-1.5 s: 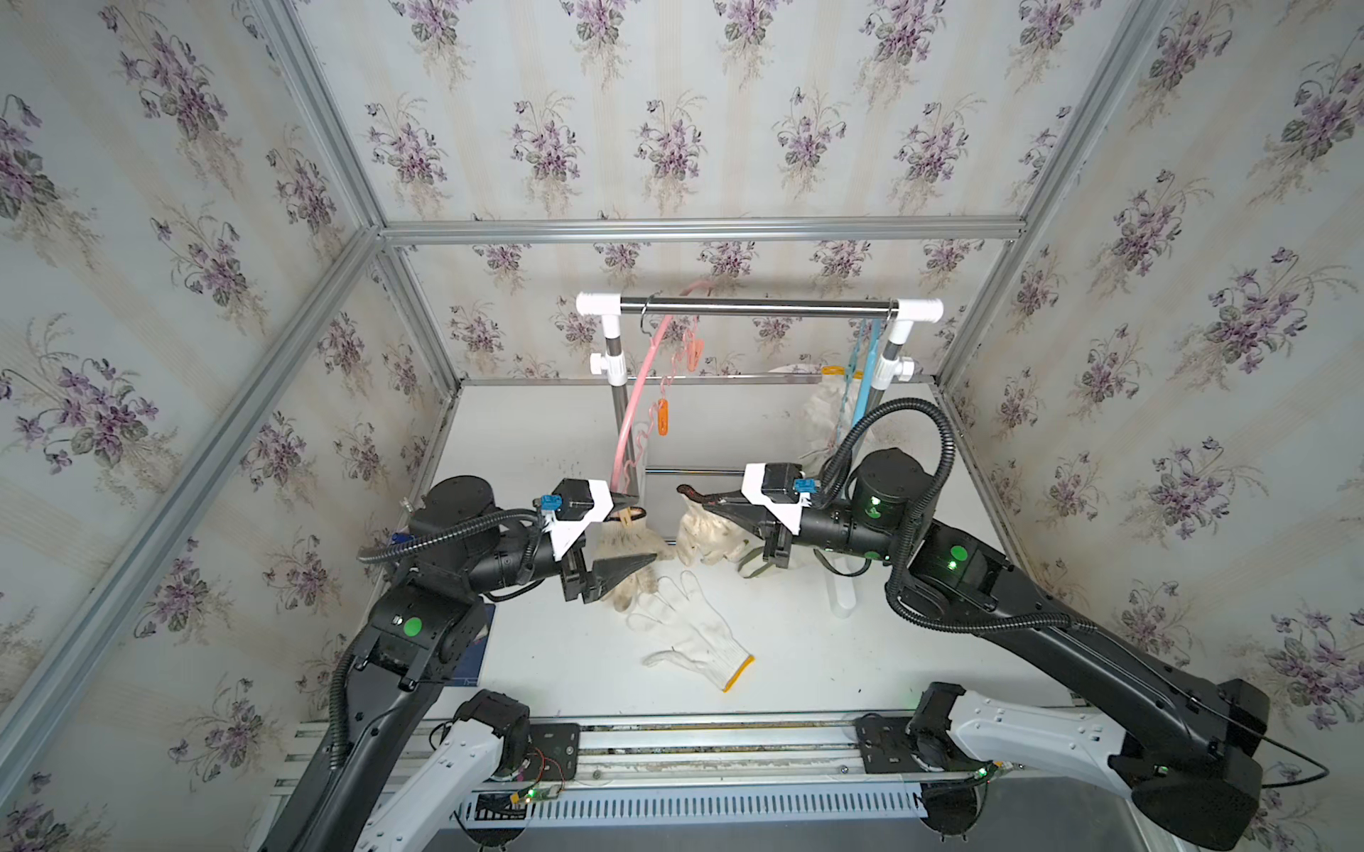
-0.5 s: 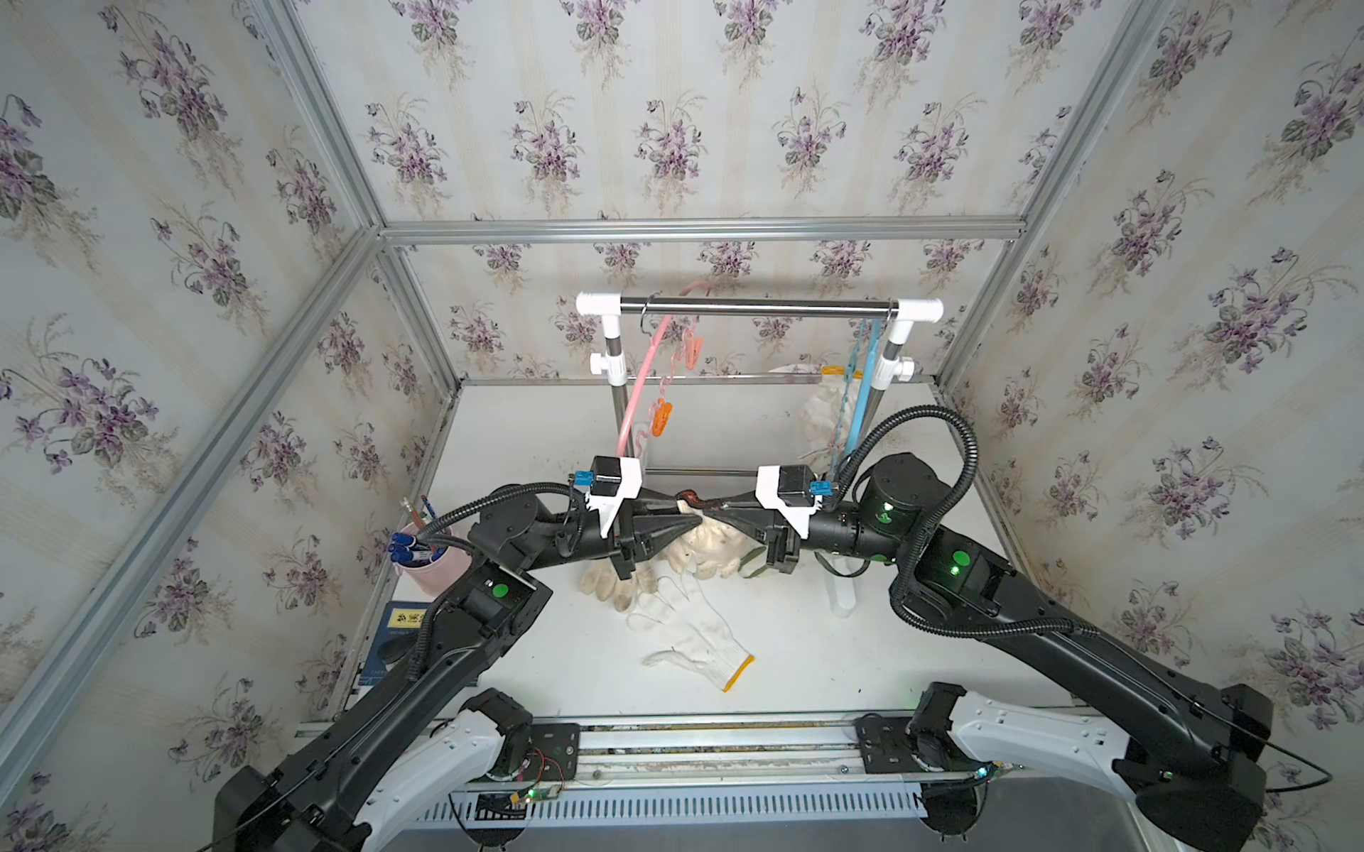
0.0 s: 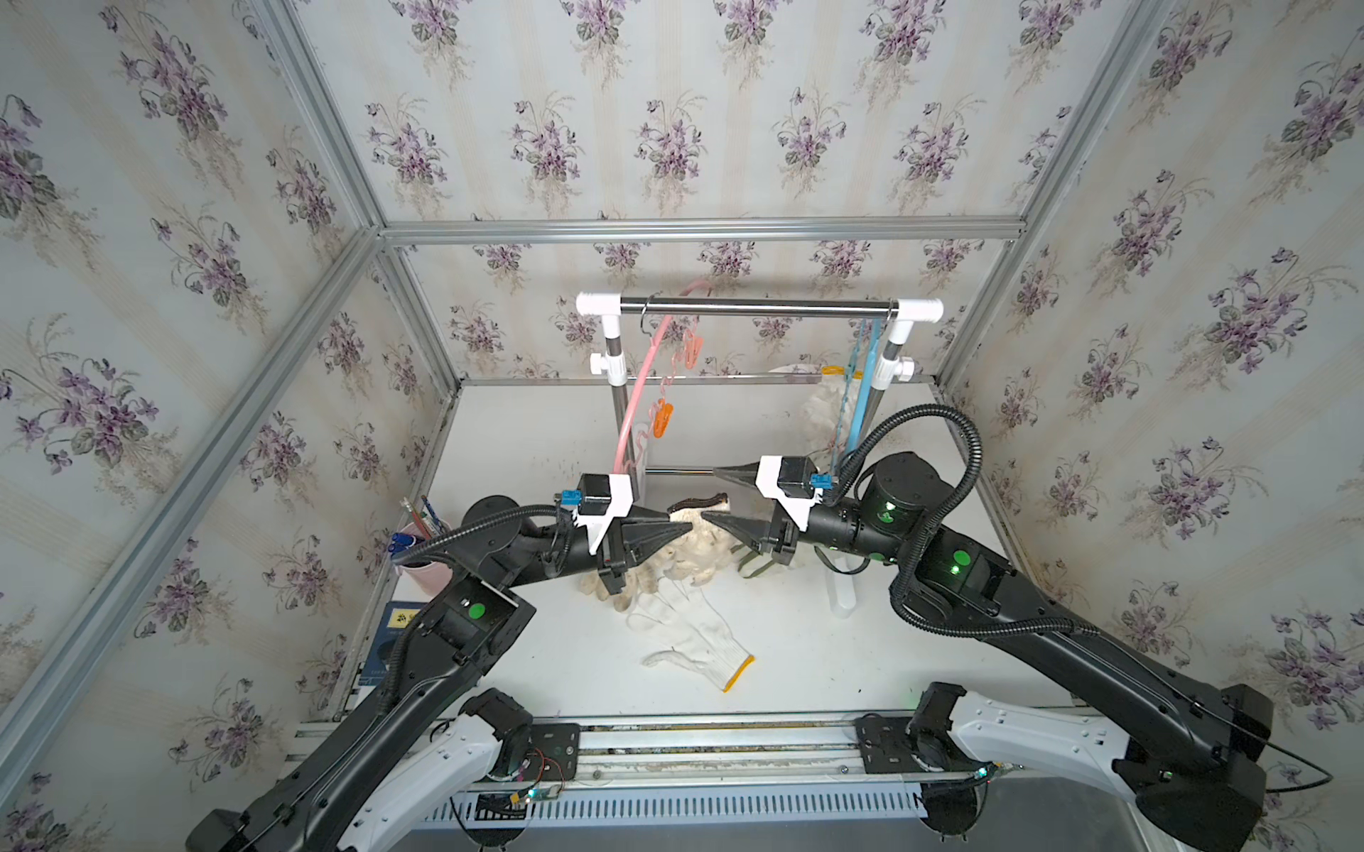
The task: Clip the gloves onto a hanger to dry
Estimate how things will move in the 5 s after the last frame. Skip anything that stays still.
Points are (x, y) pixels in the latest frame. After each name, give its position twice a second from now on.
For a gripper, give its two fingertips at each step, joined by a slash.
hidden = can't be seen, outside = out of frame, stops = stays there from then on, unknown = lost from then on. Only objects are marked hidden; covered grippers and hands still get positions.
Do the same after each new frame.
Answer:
beige glove with dark cuff: (699, 543) (623, 498) (546, 452) (546, 435) (554, 430) (562, 425) (570, 420) (587, 417) (611, 421) (636, 431) (648, 433)
robot's left gripper: (690, 519)/(690, 523) (566, 473)/(569, 476) (515, 430)/(519, 431) (528, 413)/(531, 414) (545, 402)/(548, 403) (549, 395)/(552, 396) (554, 397)/(557, 399) (584, 384)/(586, 386) (614, 394)/(615, 396) (628, 404)/(628, 406) (628, 406)/(629, 409)
robot's right gripper: (703, 513)/(713, 475) (710, 467)/(736, 428) (670, 446)/(689, 417) (663, 431)/(684, 408) (649, 436)/(675, 416) (632, 462)/(665, 447) (666, 439)/(701, 429) (677, 445)/(703, 425) (670, 434)/(691, 409) (662, 433)/(679, 409) (657, 426)/(670, 402)

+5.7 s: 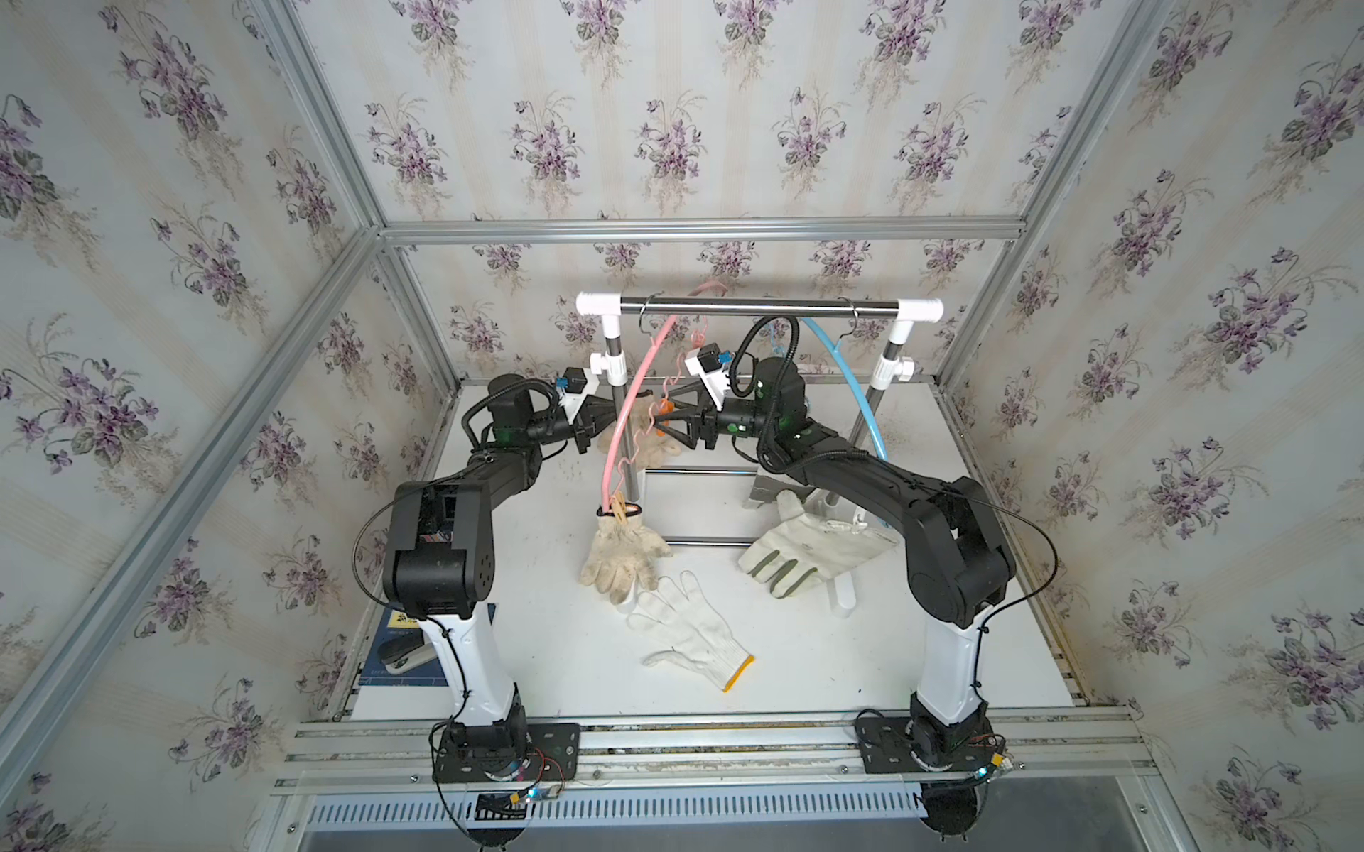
beige glove with dark cuff: (648, 435) (650, 433) (653, 435) (655, 447) (659, 453) (664, 450) (669, 448) (671, 445) (671, 442) (680, 418) (695, 432)
pink clip hanger: (646, 390) (647, 390) (649, 388) (656, 380) (661, 375) (662, 374) (662, 373) (661, 373) (659, 374) (665, 373) (674, 381)
orange clothes peg: (663, 411) (663, 414) (663, 415) (667, 413) (669, 410) (669, 408) (669, 406) (671, 402) (674, 398) (682, 388) (688, 396)
pink clothes peg: (695, 354) (694, 352) (693, 349) (693, 336) (692, 327) (692, 326) (691, 324) (695, 325) (702, 327) (705, 324) (699, 337)
robot's left gripper: (628, 406)/(629, 408) (628, 406)/(629, 408) (635, 406)/(636, 408) (645, 429)/(646, 431) (651, 426)/(651, 428) (654, 420)/(654, 423) (654, 416)/(654, 418) (656, 416)/(656, 418) (656, 418)/(656, 421) (642, 395)/(653, 437) (610, 377)/(636, 410)
robot's right gripper: (652, 420)/(662, 398) (652, 414)/(660, 399) (662, 405)/(668, 395) (665, 398)/(669, 391) (664, 393)/(666, 389) (663, 393)/(666, 388) (662, 392)/(665, 388) (662, 393)/(665, 387) (660, 400)/(671, 383) (667, 393)/(683, 375) (674, 406)/(695, 385)

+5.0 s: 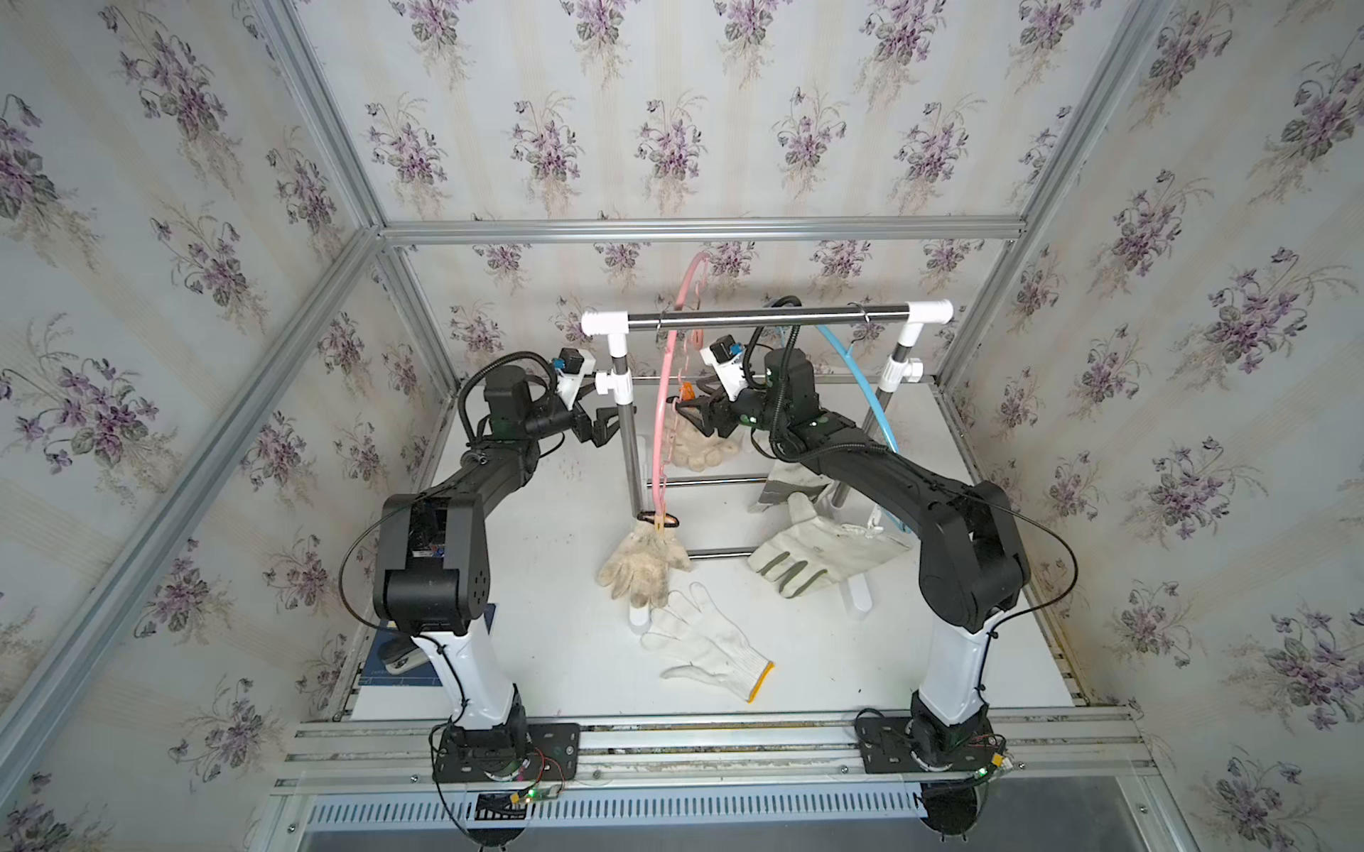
beige glove with dark cuff: (695, 432) (682, 475) stops
white glove with yellow cuff: (708, 643) (708, 643) (708, 643) (708, 643) (708, 643) (708, 643) (708, 643) (708, 643) (693, 626) (701, 532) (691, 488)
pink clip hanger: (674, 381) (659, 403) stops
orange clothes peg: (688, 396) (678, 424) stops
pink clothes peg: (699, 337) (699, 360) (705, 362) (699, 364) stops
robot's left gripper: (610, 377)/(636, 410) (551, 368)/(584, 366) (540, 350)/(586, 354) (452, 363)/(519, 350) (565, 452)/(619, 489) (597, 539)/(633, 588) (635, 550)/(668, 601) (608, 527)/(653, 576) (590, 517)/(640, 563) (615, 494)/(659, 555) (660, 518)/(694, 572)
robot's right gripper: (674, 406)/(695, 385) (671, 436)/(695, 408) (686, 450)/(712, 420) (711, 479)/(734, 453) (716, 624)/(729, 593) (723, 674)/(731, 643) (716, 688)/(724, 651) (718, 675)/(721, 663) (713, 633)/(713, 631) (719, 528)/(720, 527) (699, 474)/(701, 475)

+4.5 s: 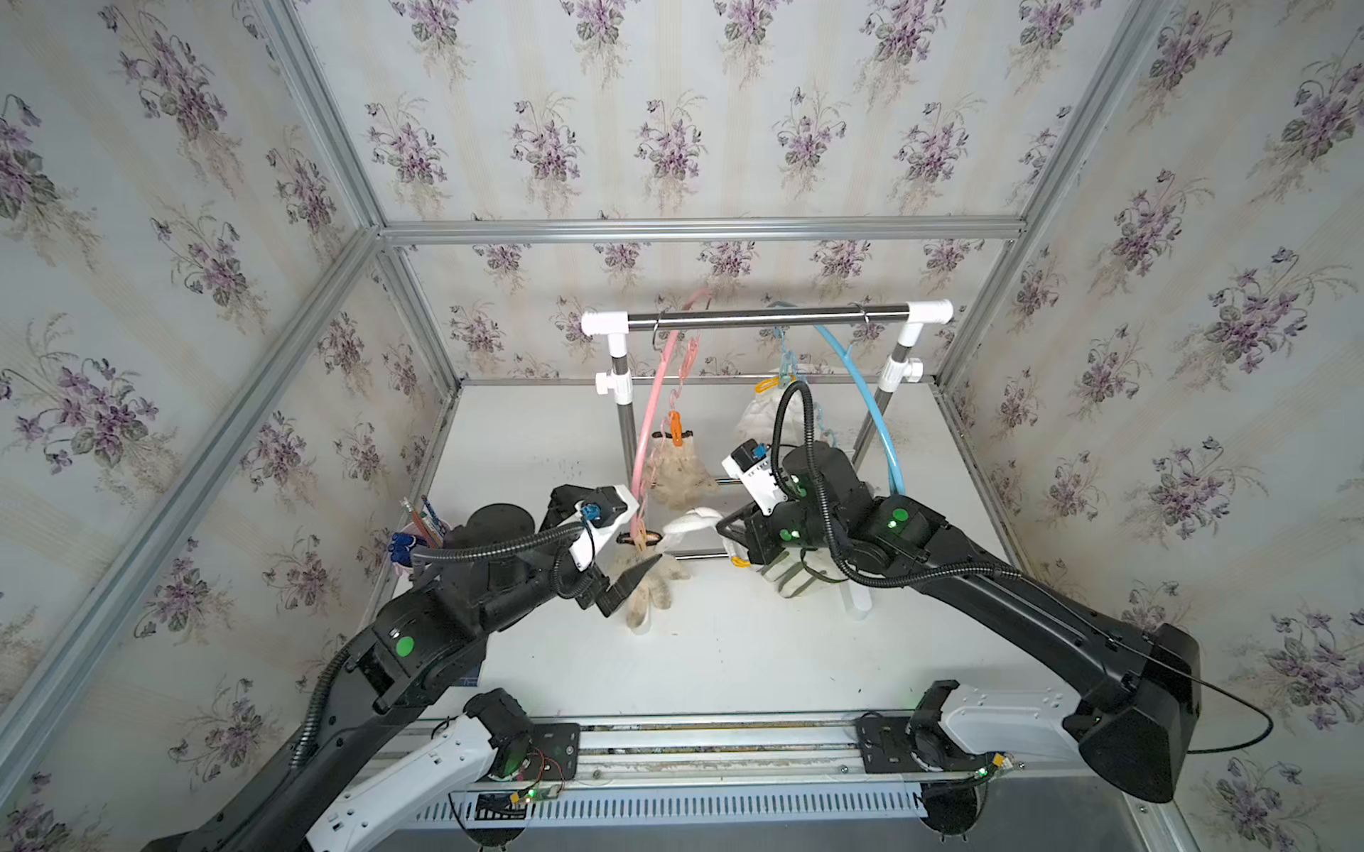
white glove with yellow cuff: (701, 532) (691, 488) (707, 467) (727, 464) (732, 468) (727, 476) (680, 492) (586, 513) (558, 521) (634, 527) (603, 515)
robot's left gripper: (615, 494)/(659, 555) (660, 518)/(694, 572) (695, 527)/(734, 564) (710, 505)/(748, 527) (721, 504)/(741, 513) (725, 501)/(729, 503) (688, 500)/(691, 502) (560, 505)/(563, 509) (493, 496)/(496, 500) (602, 515)/(604, 519) (579, 475)/(581, 478)
robot's right gripper: (719, 528)/(720, 527) (699, 474)/(701, 475) (715, 460)/(716, 462) (727, 461)/(728, 462) (727, 465)/(727, 467) (730, 468)/(730, 470) (746, 437)/(755, 457) (731, 424)/(757, 426) (710, 438)/(738, 434) (707, 447)/(733, 444) (737, 436)/(765, 433)

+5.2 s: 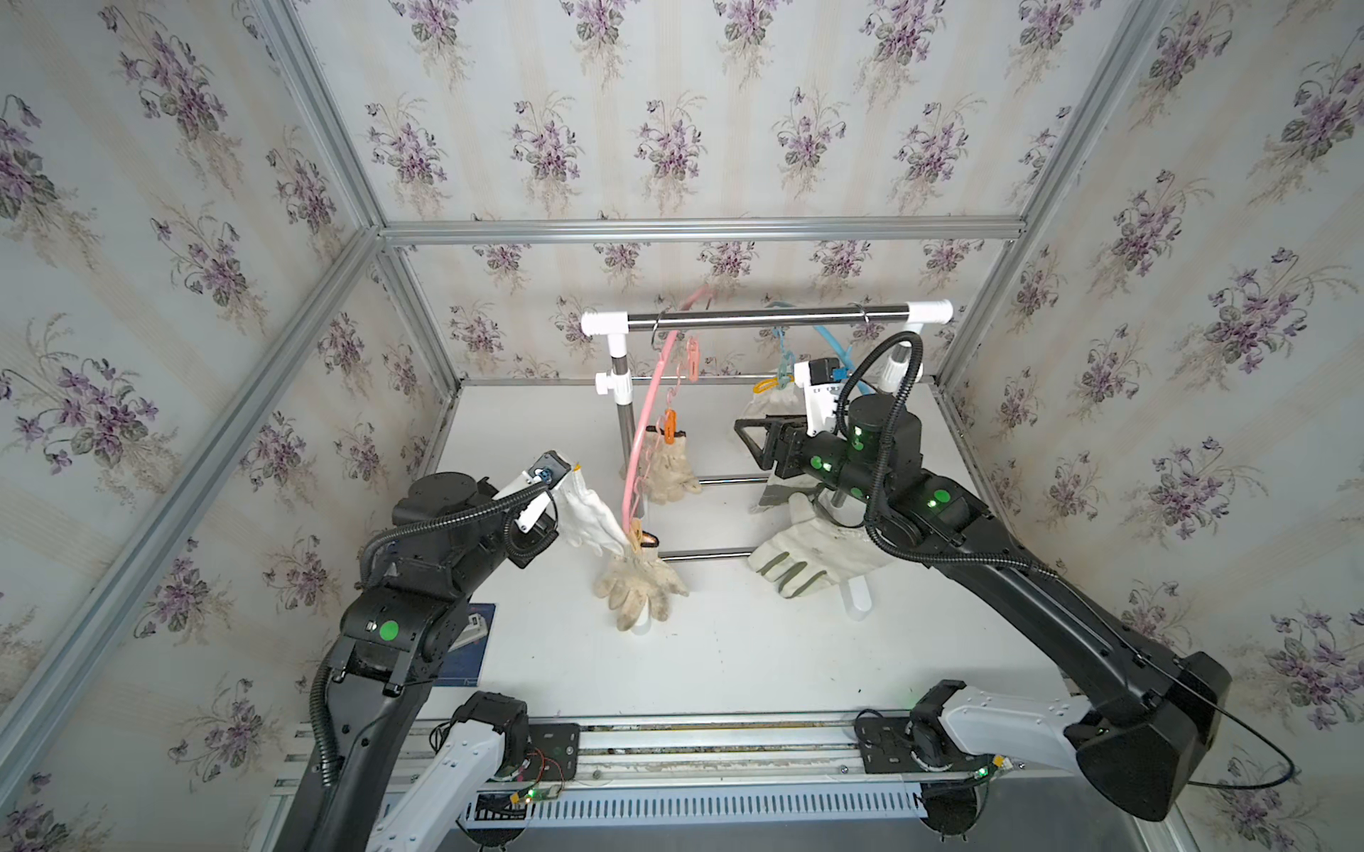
white glove with yellow cuff: (586, 509) (567, 454) (580, 417) (605, 414) (616, 410) (637, 409) (653, 412) (668, 416) stops
pink clothes peg: (693, 360) (720, 368) (701, 362) (676, 357) (675, 356) (689, 361) stops
robot's left gripper: (547, 482)/(550, 485) (530, 440)/(533, 442) (550, 397)/(553, 399) (578, 384)/(581, 386) (592, 388)/(594, 390) (608, 391)/(609, 393) (625, 395)/(626, 397) (647, 401)/(648, 403) stops
robot's right gripper: (735, 425)/(763, 421) (705, 430)/(726, 419) (703, 431)/(723, 422) (689, 401)/(710, 393) (680, 377)/(698, 369) (675, 377)/(687, 366) (678, 367)/(690, 357) (683, 365)/(695, 356) (682, 363)/(691, 352) stops

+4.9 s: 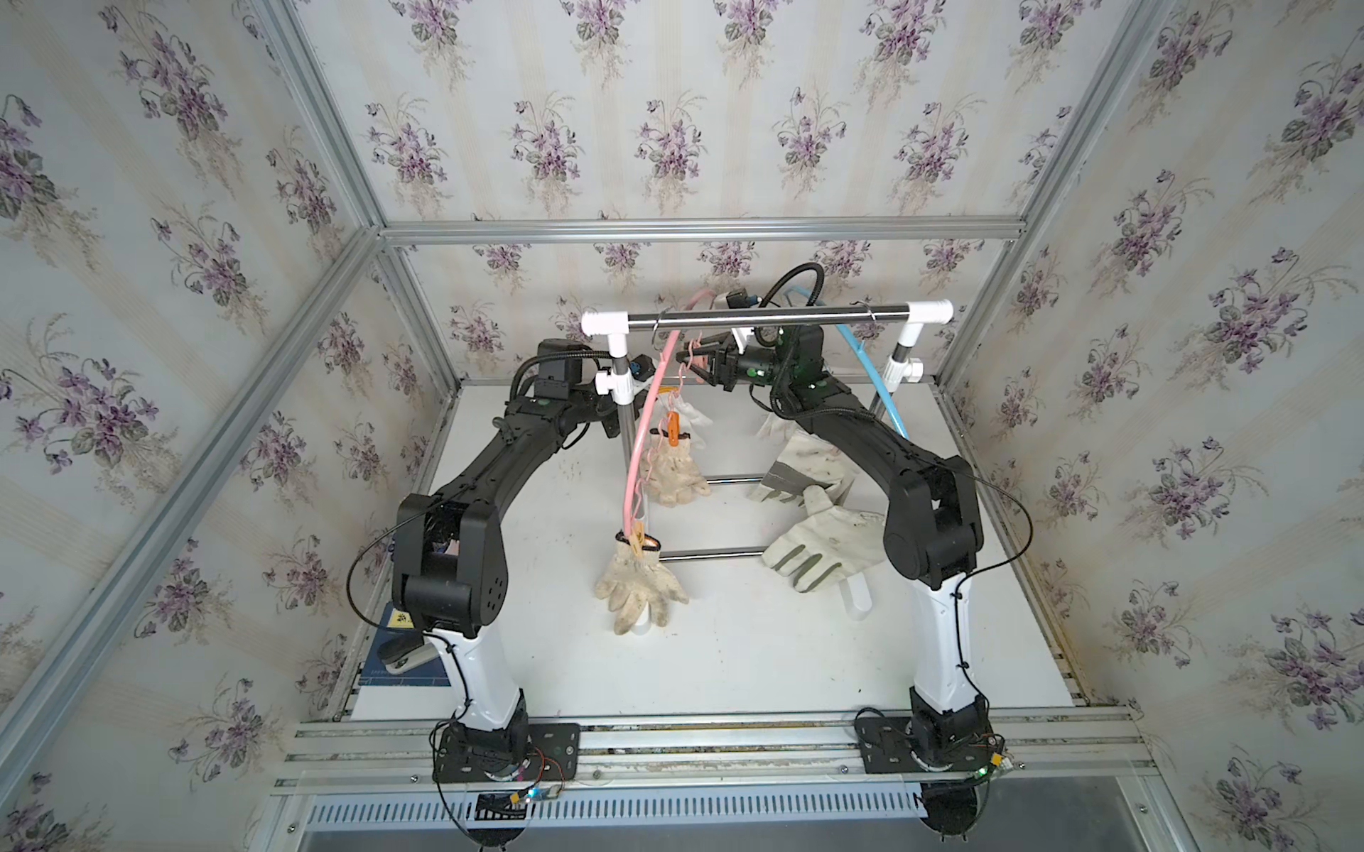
robot's left gripper: (654, 396)/(655, 399) (655, 397)/(656, 399) (660, 398)/(661, 401) (671, 397)/(672, 399) (677, 390)/(678, 392) (682, 389)/(683, 391) (683, 389)/(683, 392) (682, 386)/(683, 388) (679, 382)/(680, 385) (679, 383)/(679, 385) (669, 378)/(677, 402)

